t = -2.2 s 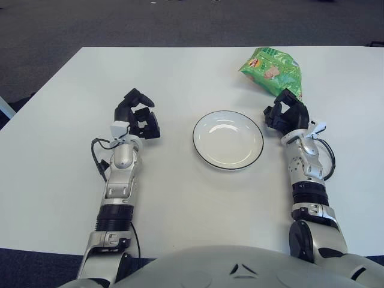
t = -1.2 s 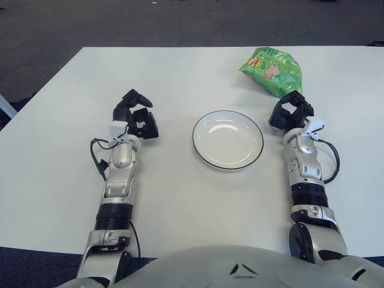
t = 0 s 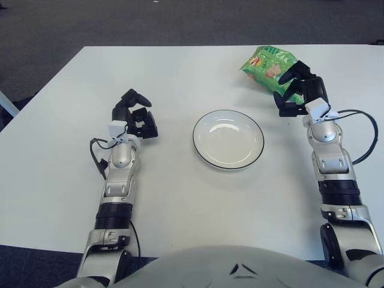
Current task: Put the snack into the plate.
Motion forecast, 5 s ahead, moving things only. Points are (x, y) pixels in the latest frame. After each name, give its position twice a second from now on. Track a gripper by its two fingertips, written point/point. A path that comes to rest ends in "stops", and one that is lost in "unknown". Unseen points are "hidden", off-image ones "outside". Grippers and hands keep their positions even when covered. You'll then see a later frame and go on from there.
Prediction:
green chip bag: (275, 73) (275, 73) (281, 73) (281, 73) (281, 73) (281, 73) (281, 73) (281, 73) (286, 74) (288, 77) (288, 82)
right gripper: (275, 92)/(279, 83) (271, 93)/(278, 82) (274, 81)/(286, 64) (273, 75)/(283, 46) (272, 71)/(280, 37) (272, 66)/(280, 30) (268, 66)/(277, 34) (265, 69)/(274, 44) (266, 77)/(276, 56) (267, 84)/(276, 64) (271, 92)/(274, 70)

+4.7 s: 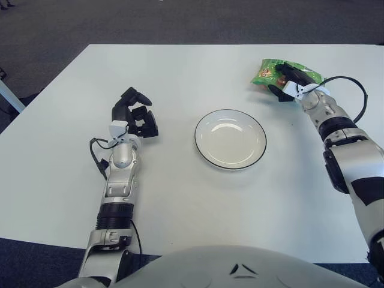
green chip bag: (289, 79) (287, 85) (289, 86) (289, 86) (289, 86) (289, 86) (289, 86) (287, 87) (285, 88) stops
right gripper: (268, 86)/(275, 67) (274, 96)/(273, 73) (279, 90)/(278, 62) (288, 80)/(292, 45) (288, 73)/(295, 41) (283, 81)/(289, 54) (277, 86)/(282, 65) (271, 90)/(276, 72) (270, 93)/(272, 74) (272, 96)/(270, 76) (275, 99)/(273, 78)

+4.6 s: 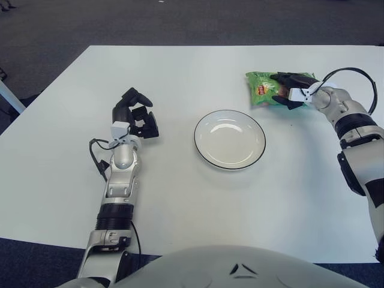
green chip bag: (283, 89) (286, 90) (289, 92) (291, 92) (292, 91) (284, 76) (274, 63) (261, 65) (247, 75) (246, 94) (255, 117)
right gripper: (272, 97)/(270, 77) (276, 99)/(274, 79) (279, 100)/(279, 81) (282, 101)/(281, 80) (283, 100)/(283, 79) (281, 83)/(280, 58) (277, 71)/(271, 43) (269, 74)/(257, 45) (260, 84)/(240, 56) (264, 100)/(236, 76) (277, 119)/(239, 102)

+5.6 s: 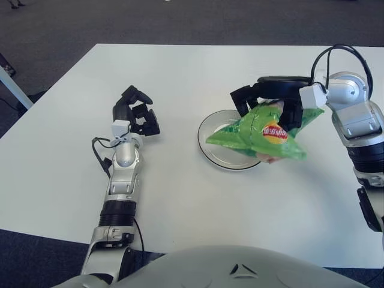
green chip bag: (262, 130) (256, 146) (253, 145) (250, 144) (244, 143) (240, 143) stops
right gripper: (282, 130)/(244, 116) (284, 146)/(239, 130) (275, 141)/(230, 120) (267, 137)/(224, 111) (262, 134)/(223, 109) (258, 132)/(223, 108) (256, 129)/(224, 106) (261, 116)/(233, 93) (274, 89)/(252, 66) (289, 69)/(265, 53) (300, 65)/(270, 59)

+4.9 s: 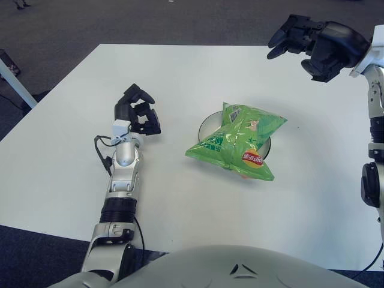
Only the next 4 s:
green chip bag: (239, 141) (239, 141) (239, 141) (239, 141) (239, 141) (239, 141) (231, 142) (226, 142) (224, 142)
right gripper: (302, 62)/(268, 58) (293, 75)/(275, 66) (283, 88)/(283, 74) (279, 98)/(286, 82) (277, 106)/(286, 90) (278, 112)/(286, 96) (276, 120)/(285, 103) (278, 121)/(290, 103) (276, 121)/(290, 102)

